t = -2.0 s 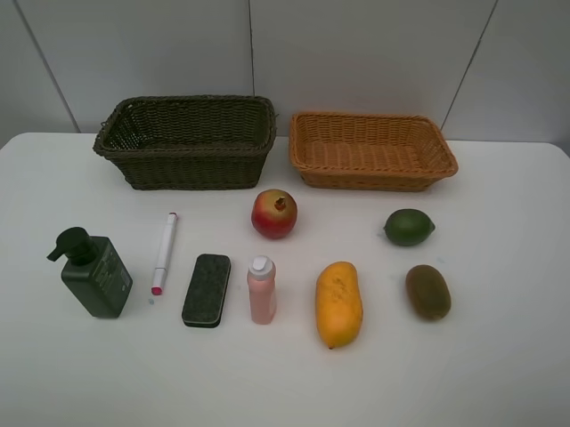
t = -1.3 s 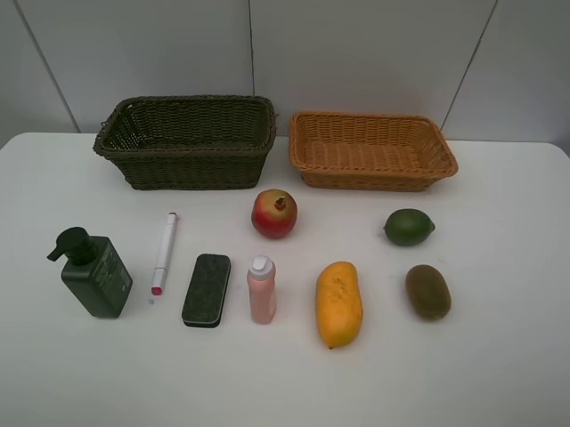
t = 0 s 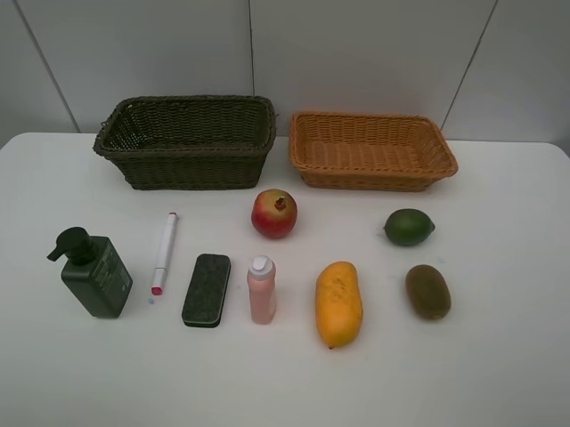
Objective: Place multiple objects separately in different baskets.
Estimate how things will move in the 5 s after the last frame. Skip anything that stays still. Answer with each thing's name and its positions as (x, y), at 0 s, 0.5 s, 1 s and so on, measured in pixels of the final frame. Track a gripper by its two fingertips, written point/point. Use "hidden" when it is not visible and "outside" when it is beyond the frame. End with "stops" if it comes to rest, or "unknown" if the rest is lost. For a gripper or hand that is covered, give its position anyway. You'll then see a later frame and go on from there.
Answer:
brown kiwi: (428, 292) (428, 292) (428, 292) (428, 292) (428, 292) (428, 292) (428, 292) (430, 293) (431, 294) (431, 292) (424, 252)
black gripper: outside (509, 205)/(568, 204) (478, 228)/(547, 229) (431, 253)/(493, 250) (403, 277)/(462, 270) (400, 291)/(458, 286) (398, 300)/(455, 294) (403, 301)/(453, 295) (409, 301)/(451, 295) (409, 299)/(450, 294) (401, 260)/(444, 253)

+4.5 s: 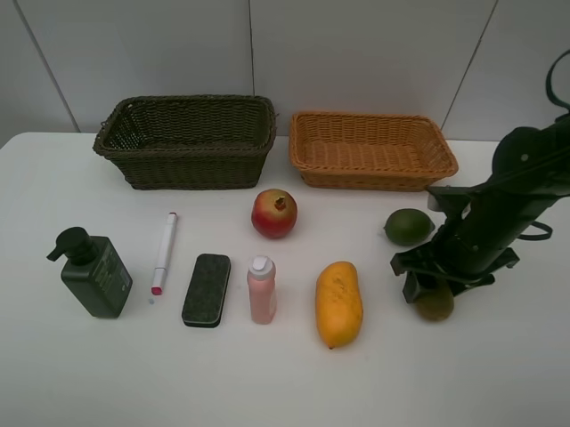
brown kiwi: (431, 294) (425, 254) (420, 167) (404, 124) (414, 123) (428, 141) (428, 141) (425, 144) (416, 152) stops
black gripper: (409, 301)/(451, 295) (402, 262)/(444, 255) (400, 174)/(442, 167) (385, 133)/(422, 127) (398, 131)/(432, 125) (413, 144)/(444, 138) (413, 145)/(444, 139) (409, 145)/(443, 138) (398, 145)/(437, 137) (406, 142)/(447, 133) (411, 126)/(455, 115)

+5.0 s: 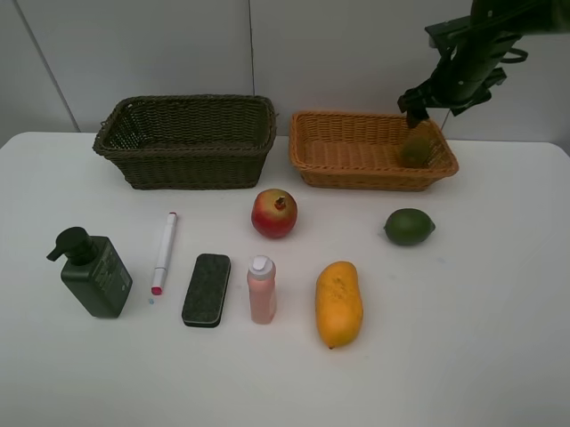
black gripper: (411, 126)/(455, 115) (401, 144)/(442, 129) (392, 162)/(430, 143) (399, 189)/(426, 168) (409, 213)/(426, 189) (418, 228)/(427, 202) (408, 247)/(419, 217) (403, 255)/(416, 221) (401, 251)/(415, 222) (399, 249)/(413, 222) (397, 248)/(412, 222)

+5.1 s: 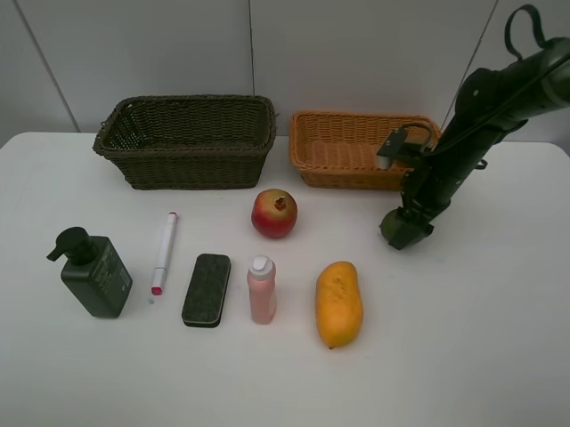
green lime: (404, 227) (408, 207) (412, 187) (399, 144) (392, 112) (390, 121) (389, 127) (379, 128) (359, 131) (342, 133) (342, 133)
black gripper: (396, 248)/(411, 222) (400, 230)/(415, 203) (404, 212)/(419, 184) (388, 166)/(408, 143) (377, 131)/(401, 115) (371, 137)/(398, 123) (367, 141)/(396, 130) (368, 143)/(396, 130) (370, 145)/(395, 129) (372, 145)/(395, 127) (371, 133)/(400, 117)

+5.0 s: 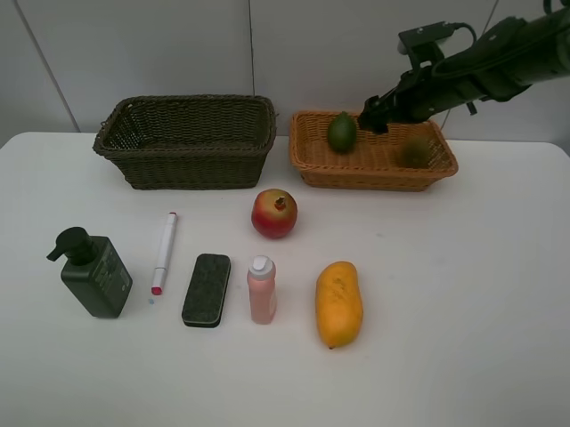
black gripper: (370, 132)/(399, 116) (372, 150)/(409, 136) (334, 199)/(380, 188) (316, 234)/(372, 233) (303, 267)/(369, 274) (304, 294)/(369, 302) (305, 306)/(370, 313) (308, 308)/(369, 313) (312, 308)/(368, 313) stops

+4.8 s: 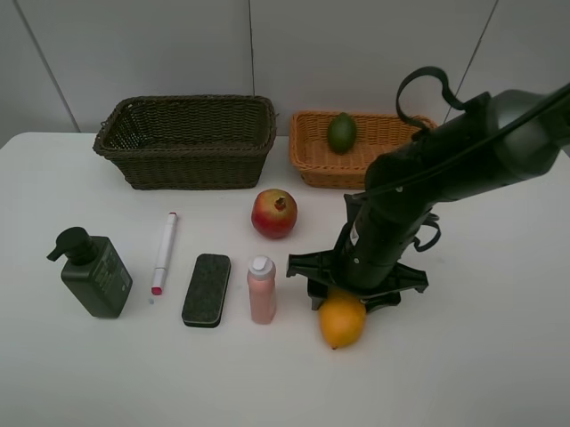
yellow mango: (342, 304) (344, 304) (342, 248) (348, 149) (381, 109) (380, 116) (379, 119) (377, 122) (373, 135) (370, 147) (370, 147)
black gripper: (314, 309)/(368, 312) (315, 309)/(369, 312) (313, 253)/(368, 254) (319, 153)/(374, 153) (358, 112)/(405, 113) (359, 122)/(402, 125) (358, 127)/(399, 129) (358, 131)/(396, 133) (357, 133)/(400, 134) (356, 133)/(404, 133) (351, 127)/(401, 125)

